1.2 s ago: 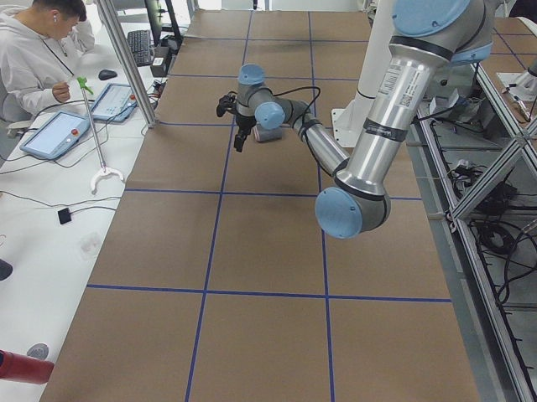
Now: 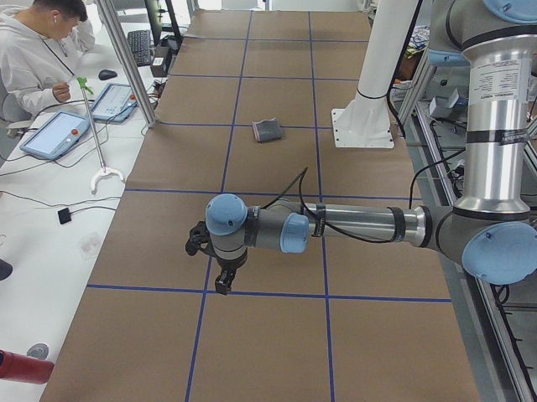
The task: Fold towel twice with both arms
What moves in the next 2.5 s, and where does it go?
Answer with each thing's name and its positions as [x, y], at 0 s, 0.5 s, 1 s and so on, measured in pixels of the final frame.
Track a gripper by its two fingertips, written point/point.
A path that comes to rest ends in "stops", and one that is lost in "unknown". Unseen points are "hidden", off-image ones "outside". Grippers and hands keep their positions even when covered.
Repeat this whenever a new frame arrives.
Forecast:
robot's left gripper: [227, 288]/[240, 260] [242, 293]/[252, 263] [247, 297]/[256, 266] stops

